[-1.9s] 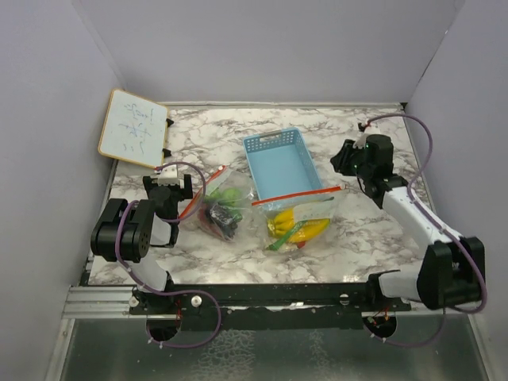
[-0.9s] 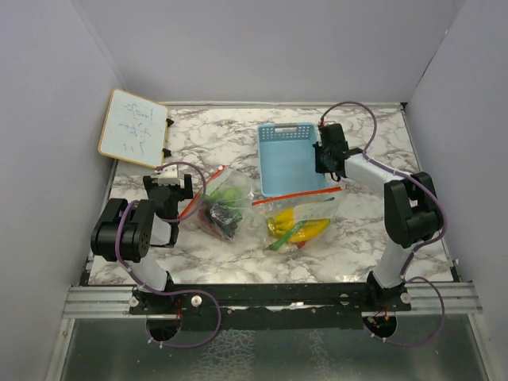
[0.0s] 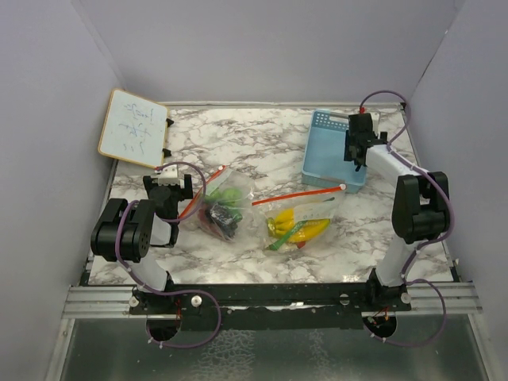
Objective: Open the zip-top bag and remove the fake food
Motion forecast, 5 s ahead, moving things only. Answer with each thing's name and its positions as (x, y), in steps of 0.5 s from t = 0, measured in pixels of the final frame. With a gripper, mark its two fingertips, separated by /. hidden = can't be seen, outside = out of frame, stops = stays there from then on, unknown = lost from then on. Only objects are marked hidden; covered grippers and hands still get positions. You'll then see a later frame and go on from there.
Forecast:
blue plastic basket: (336, 151) (336, 151) (336, 151) (351, 149) (376, 143) (379, 148) (383, 152) (386, 156) stops
robot's left gripper: (158, 179)/(185, 178) (158, 179)/(185, 178) (158, 179)/(185, 178) (158, 179)/(185, 178) (158, 179)/(185, 178) (158, 179)/(185, 178) (158, 179)/(185, 178) (158, 179)/(185, 178) (158, 179)/(185, 178) (153, 165)/(181, 162) (232, 138)/(255, 158)
robot's right gripper: (356, 157)/(378, 159) (323, 141)/(344, 146) (296, 151)/(309, 153) (323, 160)/(336, 160) (353, 156)/(360, 158) (355, 162)/(359, 163) (355, 166)/(356, 166) (355, 169)/(357, 169) (355, 159)/(374, 158) (345, 138)/(366, 139) (329, 147)/(346, 146)

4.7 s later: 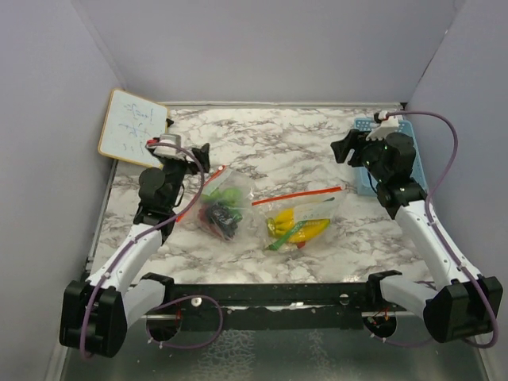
zip-top bag with yellow bananas: (300, 219) (300, 219) (300, 219) (300, 219) (300, 219) (298, 220) (273, 219) (263, 218) (265, 218) (267, 216) (269, 216)
robot's left gripper: (179, 139)/(208, 143) (264, 167)/(278, 192) (291, 199)/(293, 206) (303, 184)/(308, 207) (333, 191)/(335, 206) (327, 201)/(327, 201) (279, 185)/(279, 186) (286, 195)/(286, 196) (289, 195)/(289, 195) (289, 188)/(290, 194) (298, 178)/(300, 192)
robot's right gripper: (333, 143)/(352, 142) (331, 148)/(348, 147) (330, 155)/(348, 153) (330, 158)/(347, 155) (331, 160)/(349, 158) (333, 159)/(351, 155) (308, 187)/(314, 169) (305, 189)/(306, 173) (301, 186)/(300, 178) (298, 187)/(298, 185) (299, 186)/(299, 185)

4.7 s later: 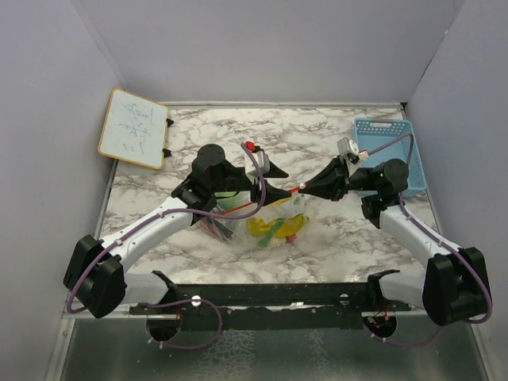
robot's left gripper: (290, 176)/(292, 194) (304, 179)/(305, 192) (303, 172)/(307, 188) (307, 175)/(308, 181) (306, 176)/(308, 185) (305, 181)/(306, 187) (306, 178)/(308, 184) (305, 182)/(306, 185) (305, 180)/(306, 186) (306, 182)/(306, 183) (280, 179)/(280, 180)
robot's right gripper: (299, 189)/(299, 188) (299, 186)/(299, 185) (300, 187)/(300, 185) (300, 187)/(300, 186) (300, 187)/(300, 185) (300, 186)/(300, 185) (300, 187)/(300, 186) (300, 187)/(300, 185) (300, 187)/(300, 185) (301, 185)/(301, 184) (301, 177)/(301, 176)

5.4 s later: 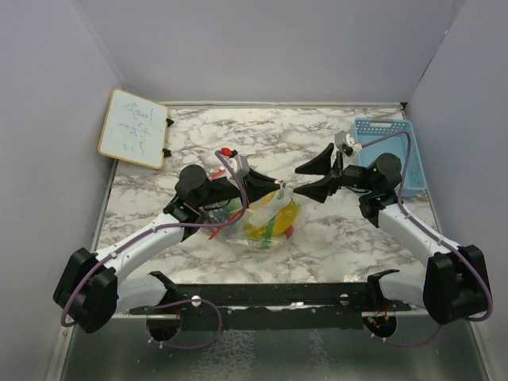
robot's left gripper: (280, 184)/(280, 185) (285, 183)/(286, 184) (284, 180)/(285, 181) (275, 182)/(276, 183) (278, 184)/(278, 185) (281, 184)/(282, 185) (280, 178)/(283, 188) (282, 179)/(283, 184) (281, 179)/(282, 182) (277, 178)/(278, 180) (267, 178)/(268, 180)
robot's right gripper: (294, 189)/(295, 171) (284, 188)/(283, 175) (284, 181)/(284, 179) (285, 175)/(286, 174) (283, 193)/(283, 171) (280, 184)/(280, 182) (281, 185)/(280, 184) (281, 184)/(281, 183) (281, 181)/(281, 179) (281, 177)/(281, 176) (288, 173)/(289, 171)

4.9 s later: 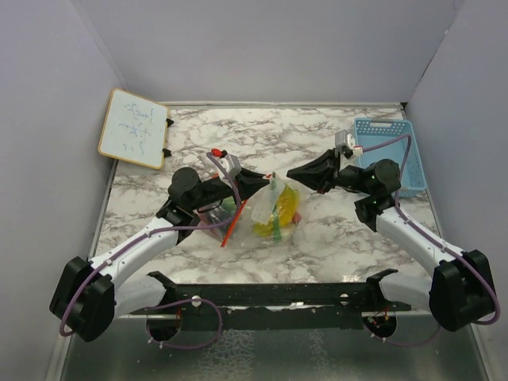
zip-top bag with yellow bananas: (264, 213) (265, 218) (266, 220) (267, 221) (266, 221) (264, 222) (264, 224) (263, 223) (262, 222) (261, 221) (261, 216)
robot's left gripper: (268, 178)/(270, 180) (269, 181)/(270, 184) (272, 182)/(273, 185) (271, 182)/(272, 184) (270, 183)/(271, 186) (268, 183)/(269, 185) (265, 187)/(266, 189) (267, 184)/(268, 187) (266, 182)/(267, 184) (263, 183)/(264, 185) (261, 187)/(262, 190)
robot's right gripper: (288, 173)/(288, 172) (284, 178)/(284, 169) (274, 185)/(272, 176) (270, 180)/(270, 179) (272, 180)/(271, 179) (272, 173)/(272, 172) (280, 163)/(280, 155) (267, 183)/(265, 174) (264, 181)/(264, 180) (268, 177)/(268, 176) (285, 161)/(285, 160)

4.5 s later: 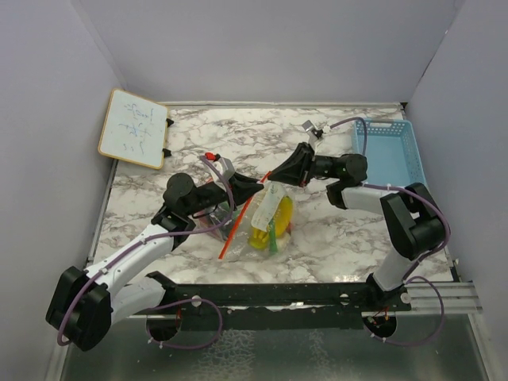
zip-top bag with yellow bananas: (261, 219) (261, 216) (261, 213) (261, 213) (263, 210) (274, 196) (292, 181) (287, 189) stops
robot's left gripper: (263, 183)/(264, 186) (261, 188)/(262, 190) (259, 194)/(260, 196) (260, 193)/(261, 196) (260, 193)/(261, 195) (258, 191)/(260, 193) (258, 190)/(259, 192) (262, 191)/(263, 193) (270, 186)/(271, 188) (292, 213)/(293, 216) (300, 209)/(301, 211)
robot's right gripper: (269, 176)/(269, 175) (288, 159)/(287, 158) (303, 139)/(303, 132) (272, 170)/(268, 158) (269, 169)/(269, 168) (290, 148)/(290, 148) (310, 132)/(310, 132) (314, 143)/(314, 137) (323, 147)/(333, 135) (317, 160)/(333, 157) (318, 173)/(333, 172)

